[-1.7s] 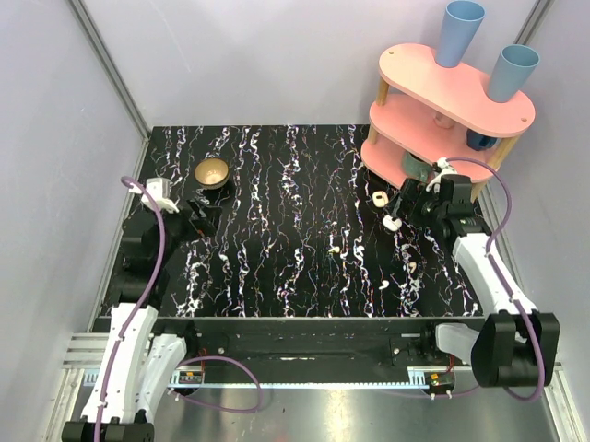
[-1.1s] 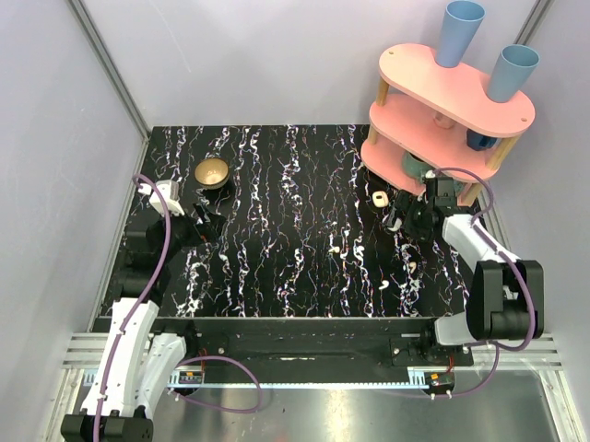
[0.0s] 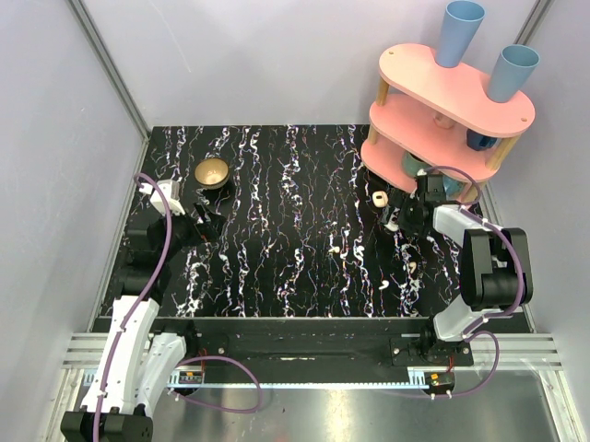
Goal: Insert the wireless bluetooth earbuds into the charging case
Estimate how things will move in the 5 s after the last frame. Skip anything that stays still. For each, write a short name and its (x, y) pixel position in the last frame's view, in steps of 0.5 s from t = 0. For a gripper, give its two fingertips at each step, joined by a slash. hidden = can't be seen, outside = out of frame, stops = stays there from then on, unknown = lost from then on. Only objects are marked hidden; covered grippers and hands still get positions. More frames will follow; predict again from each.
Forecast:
white charging case: (392, 222) hidden hidden (392, 222) (392, 222) hidden hidden (386, 217) (383, 217) (378, 215) (376, 214)
right gripper: (393, 231)/(383, 219) (384, 233)/(374, 222) (380, 232)/(369, 224) (386, 227)/(373, 222) (385, 227)/(371, 223) (382, 227)/(367, 223) (379, 225)/(364, 220) (383, 215)/(366, 212) (379, 217)/(363, 214) (375, 224)/(360, 219) (374, 223)/(360, 220)

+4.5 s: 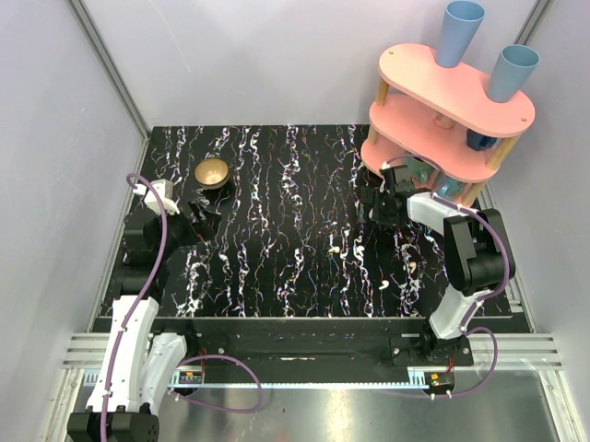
white charging case: (378, 215) (376, 214) hidden hidden hidden hidden hidden hidden hidden (328, 213) (323, 226)
left gripper: (212, 239)/(221, 215) (212, 239)/(221, 215) (212, 239)/(222, 216) (213, 239)/(222, 216) (213, 239)/(222, 216) (213, 239)/(222, 216) (213, 239)/(222, 216) (213, 239)/(222, 216) (213, 236)/(225, 213) (233, 240)/(251, 221) (281, 234)/(291, 224)
right gripper: (375, 224)/(360, 219) (374, 223)/(360, 220) (376, 224)/(364, 223) (378, 225)/(368, 226) (378, 224)/(368, 226) (377, 223)/(368, 225) (377, 223)/(368, 225) (377, 223)/(368, 224) (374, 216)/(365, 216) (341, 224)/(335, 211) (330, 237)/(327, 222)

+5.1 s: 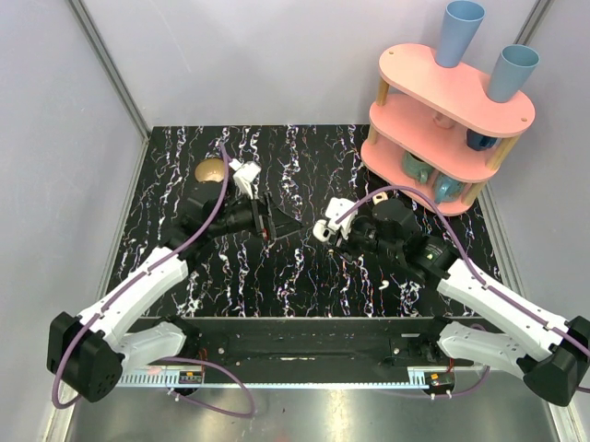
white charging case: (322, 230) (323, 229) (325, 228) (327, 227) (328, 227) (329, 227) (313, 224) (291, 219) (281, 217) (285, 219) (287, 222)
left gripper: (297, 231)/(303, 225) (315, 235)/(318, 229) (327, 238)/(329, 230) (329, 238)/(330, 230) (330, 237)/(331, 230) (332, 237)/(332, 230) (316, 233)/(313, 225) (295, 228)/(289, 218) (286, 227)/(278, 216) (291, 227)/(282, 218) (292, 229)/(284, 220)
right gripper: (328, 240)/(325, 226) (329, 240)/(327, 225) (330, 239)/(328, 225) (332, 239)/(329, 225) (333, 240)/(330, 225) (334, 240)/(331, 226) (326, 232)/(321, 220) (315, 221)/(309, 214) (303, 217)/(297, 208) (298, 219)/(293, 206) (296, 226)/(286, 211)

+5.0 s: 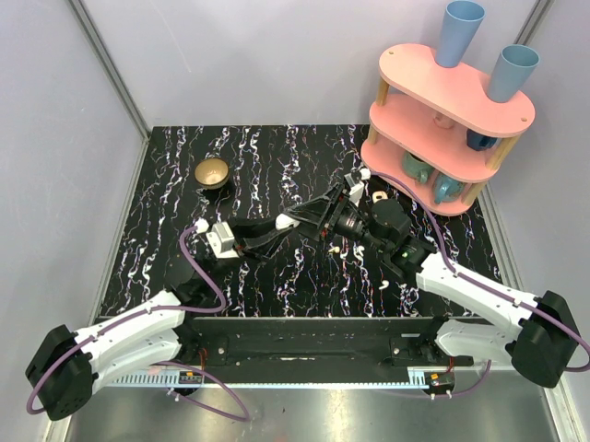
right gripper: (296, 227)/(285, 212) (296, 227)/(285, 212) (297, 227)/(286, 212) (297, 227)/(286, 212) (297, 227)/(286, 213) (297, 226)/(286, 213) (297, 225)/(286, 213) (297, 224)/(286, 214) (296, 226)/(288, 219) (296, 232)/(290, 225) (297, 238)/(292, 232)

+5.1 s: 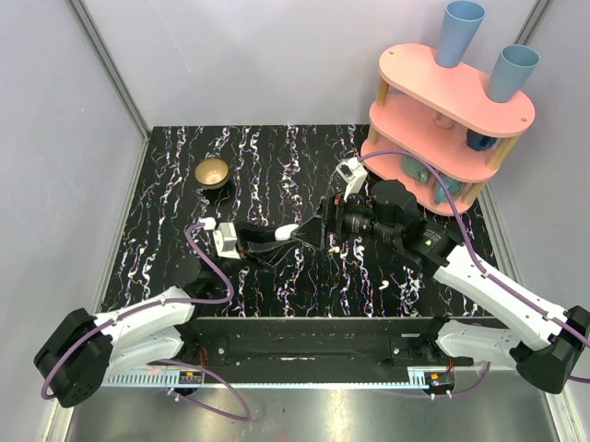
white charging case: (287, 232) (288, 229) (289, 231) (286, 234) (279, 233) (276, 236) (278, 224) (274, 222) (268, 224) (258, 226) (261, 224)
left gripper: (296, 241)/(284, 230) (296, 239)/(285, 227) (298, 242)/(286, 230) (297, 246)/(284, 234) (290, 246)/(277, 235) (287, 248)/(274, 238) (292, 235)/(276, 226) (288, 233)/(271, 225) (281, 234)/(265, 227) (273, 234)/(256, 231) (276, 233)/(259, 229)
right gripper: (297, 239)/(292, 233) (297, 239)/(293, 233) (295, 236)/(291, 230) (304, 228)/(298, 220) (329, 216)/(320, 207) (382, 217)/(375, 206) (392, 232)/(385, 225) (397, 247)/(388, 239) (400, 258)/(388, 248) (397, 260)/(383, 244) (394, 274)/(380, 250)

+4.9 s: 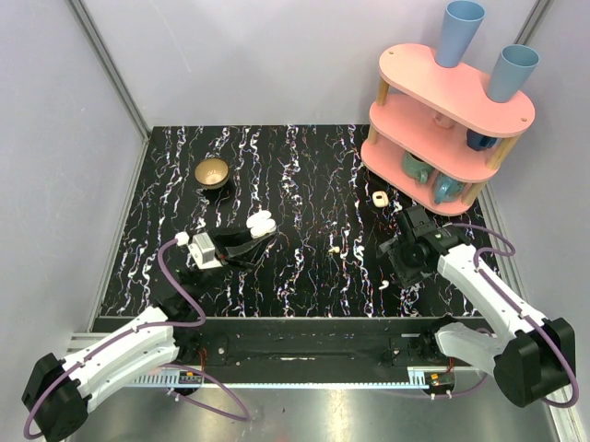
white charging case: (261, 224) (262, 223) (264, 222) (265, 222) (265, 221) (265, 221) (265, 220) (270, 217) (277, 214) (281, 214) (282, 214)
white earbud: (383, 285) (383, 285) (383, 285) (383, 285) (383, 285) (383, 284) (381, 277) (380, 270) hidden hidden hidden
left gripper: (276, 233)/(259, 229) (277, 232)/(260, 228) (277, 231)/(262, 228) (278, 231)/(262, 227) (278, 230)/(263, 227) (278, 230)/(263, 227) (279, 230)/(263, 225) (282, 227)/(267, 222) (288, 225)/(274, 218) (292, 225)/(277, 218) (295, 225)/(278, 218)
right gripper: (394, 271)/(380, 247) (394, 286)/(381, 263) (392, 289)/(379, 268) (390, 289)/(379, 271) (389, 288)/(380, 275) (388, 286)/(381, 278) (386, 277)/(380, 272) (374, 241)/(368, 236) (349, 197)/(344, 193) (318, 200)/(313, 195) (301, 204)/(295, 199)

